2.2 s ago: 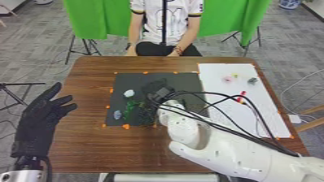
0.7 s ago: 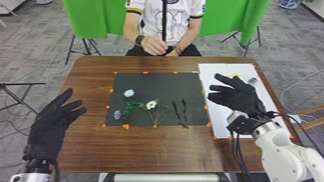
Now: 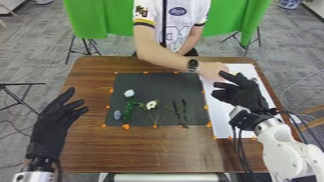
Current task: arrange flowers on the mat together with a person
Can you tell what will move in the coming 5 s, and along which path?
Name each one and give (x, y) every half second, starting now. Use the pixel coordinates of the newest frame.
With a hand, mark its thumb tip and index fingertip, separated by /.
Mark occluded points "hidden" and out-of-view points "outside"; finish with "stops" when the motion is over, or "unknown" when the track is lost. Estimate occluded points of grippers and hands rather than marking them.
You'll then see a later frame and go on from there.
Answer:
left robot hand: (87, 109)/(83, 101) (88, 109)/(84, 101) (88, 110)/(84, 102) (89, 109)/(85, 102) (90, 109)/(86, 101) (92, 108)/(88, 100) (94, 108)/(91, 101) stops
right robot hand: (212, 94)/(214, 84) (212, 95)/(213, 86) (212, 97)/(213, 88) (212, 97)/(214, 88) (230, 90)/(230, 80) (248, 82)/(241, 68) (249, 83)/(256, 75) (250, 85)/(255, 77) (248, 88)/(251, 81) (240, 86)/(242, 80) (211, 78)/(214, 73)
human hand on the left: (224, 78)/(229, 74) (167, 101)/(172, 101) (147, 37)/(149, 44) (135, 55)/(132, 58) stops

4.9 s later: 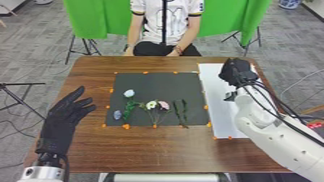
right robot hand: (220, 76)/(223, 71) (177, 83)/(178, 77) (177, 97)/(176, 90) (177, 102)/(177, 94) (175, 101)/(176, 91) (173, 90)/(174, 82) (199, 86)/(197, 76) (203, 100)/(204, 90) stops
human hand on the left: (133, 55)/(131, 58) (133, 55)/(131, 58) (133, 55)/(131, 58) (133, 55)/(131, 58) (133, 55)/(131, 58) (133, 55)/(131, 58) (133, 55)/(131, 58) (166, 41)/(164, 47) (191, 66)/(193, 66) (204, 80)/(209, 77) (167, 57)/(166, 60)

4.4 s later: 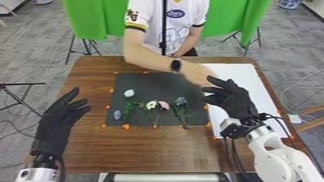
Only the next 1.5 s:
human hand on the left: (211, 85)/(217, 81) (174, 62)/(175, 63) (137, 39)/(132, 46) (137, 50)/(133, 55)

